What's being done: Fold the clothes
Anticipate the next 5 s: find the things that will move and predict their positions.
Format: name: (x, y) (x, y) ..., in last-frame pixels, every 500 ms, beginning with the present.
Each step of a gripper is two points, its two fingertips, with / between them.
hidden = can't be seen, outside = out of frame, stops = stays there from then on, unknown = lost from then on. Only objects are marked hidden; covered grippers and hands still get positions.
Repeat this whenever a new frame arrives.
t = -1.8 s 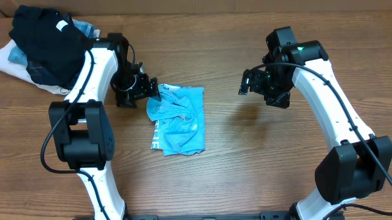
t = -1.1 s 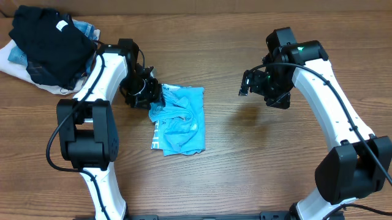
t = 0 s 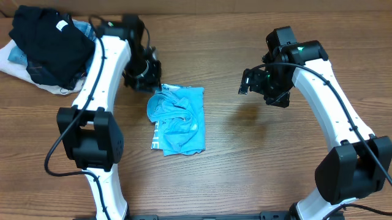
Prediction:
robot's left gripper: (152, 91)/(162, 89) (123, 90)/(148, 87) (144, 107)/(163, 107) (159, 108)/(159, 108) (177, 90)/(178, 90) (196, 84)/(210, 83) (183, 96)/(202, 93) (156, 108)/(187, 106) (154, 116)/(186, 117) (161, 135)/(189, 134) (174, 138)/(178, 138)

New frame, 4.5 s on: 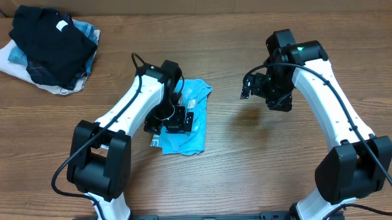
robot's left gripper: (161, 135)/(189, 134) (174, 138)/(178, 138) (188, 152)/(191, 152) (195, 160)/(201, 161) (188, 127)/(206, 130) (127, 106)/(158, 97) (118, 109)/(148, 98) (118, 109)/(148, 98) (118, 109)/(148, 99) (120, 117)/(150, 106) (139, 109)/(165, 102)
robot's right gripper: (242, 99)/(269, 108) (241, 98)/(269, 108) (241, 98)/(269, 107) (241, 97)/(269, 106) (242, 95)/(269, 105) (209, 101)/(236, 108) (190, 108)/(210, 112) (191, 115)/(207, 120) (199, 118)/(205, 120) (218, 121)/(222, 122) (225, 113)/(251, 123)

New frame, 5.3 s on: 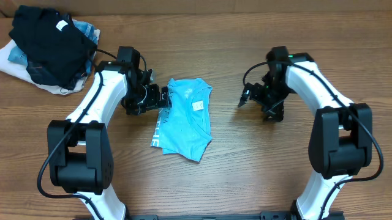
light blue T-shirt: (184, 119) (187, 119) (194, 120) (194, 112) (169, 73) (135, 47) (91, 32) (58, 37) (63, 38) (61, 38) (60, 38)
robot's left gripper: (146, 111)/(171, 105) (159, 117)/(181, 112) (179, 119)/(185, 117) (184, 112)/(185, 112) (150, 70)/(151, 70) (123, 36)/(124, 36) (74, 21)/(75, 21) (33, 32)/(34, 31) (42, 47)/(50, 43) (8, 48)/(35, 33) (6, 15)/(6, 15)
robot's right gripper: (239, 107)/(263, 120) (242, 108)/(266, 121) (241, 108)/(265, 120) (241, 108)/(265, 120) (242, 112)/(267, 124) (244, 114)/(268, 126) stops

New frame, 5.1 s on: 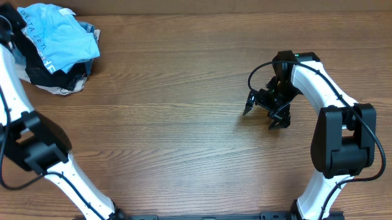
robot's left gripper: (11, 18)/(11, 18) (35, 43)/(38, 41) outside (39, 69)/(74, 57) (89, 128)/(128, 137) (115, 146)/(146, 158) (96, 152)/(133, 158) (79, 157)/(118, 158) stops
robot's right gripper: (244, 115)/(269, 128) (244, 116)/(269, 129) (250, 102)/(276, 118) (278, 125)/(310, 139) (311, 176)/(339, 190) (314, 161)/(338, 176) (312, 166)/(337, 183) (312, 166)/(337, 183) (331, 152)/(354, 170) (299, 115)/(325, 122) (285, 120)/(314, 120)

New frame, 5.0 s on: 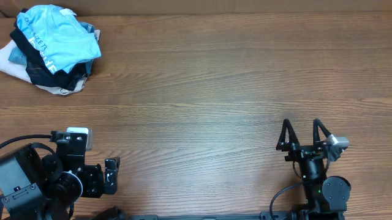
robot's left gripper: (78, 158)/(118, 159) (78, 158)/(118, 159) (78, 158)/(118, 159) (79, 157)/(118, 159) (101, 124)/(140, 141) (110, 125)/(145, 136) (107, 126)/(135, 125) (106, 128)/(138, 130) stops

